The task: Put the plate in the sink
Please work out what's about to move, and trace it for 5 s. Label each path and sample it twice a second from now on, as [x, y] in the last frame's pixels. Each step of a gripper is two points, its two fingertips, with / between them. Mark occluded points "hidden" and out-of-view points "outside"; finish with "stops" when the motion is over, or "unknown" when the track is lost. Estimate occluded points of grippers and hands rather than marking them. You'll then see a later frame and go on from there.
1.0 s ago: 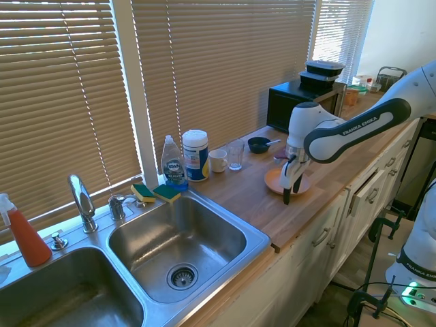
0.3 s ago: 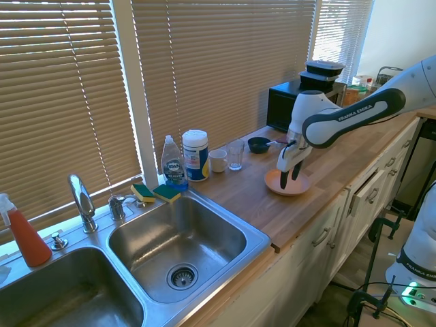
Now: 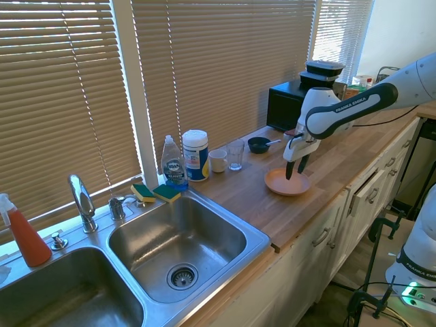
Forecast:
orange plate: [287, 181] [287, 181] [287, 181] [286, 182] [285, 184] [283, 185] [280, 186] [277, 186] [267, 187] [241, 197] [215, 206]
gripper: [299, 174]/[289, 180] [305, 172]/[294, 175] [299, 174]/[289, 176] [294, 176]/[284, 178] [290, 177]/[282, 179] [287, 179]/[283, 180] [285, 181]/[285, 181] [285, 182]/[285, 182] [278, 175]/[278, 175] [260, 174]/[260, 174] [241, 181]/[241, 181]

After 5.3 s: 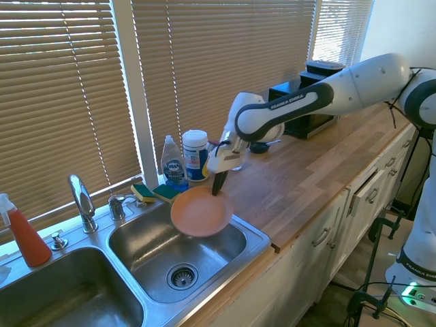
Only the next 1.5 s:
orange plate: [202, 211] [189, 241] [182, 261] [184, 264]
gripper: [215, 197]/[215, 197] [190, 229]/[190, 229] [189, 242]/[189, 242] [188, 241]/[186, 242]

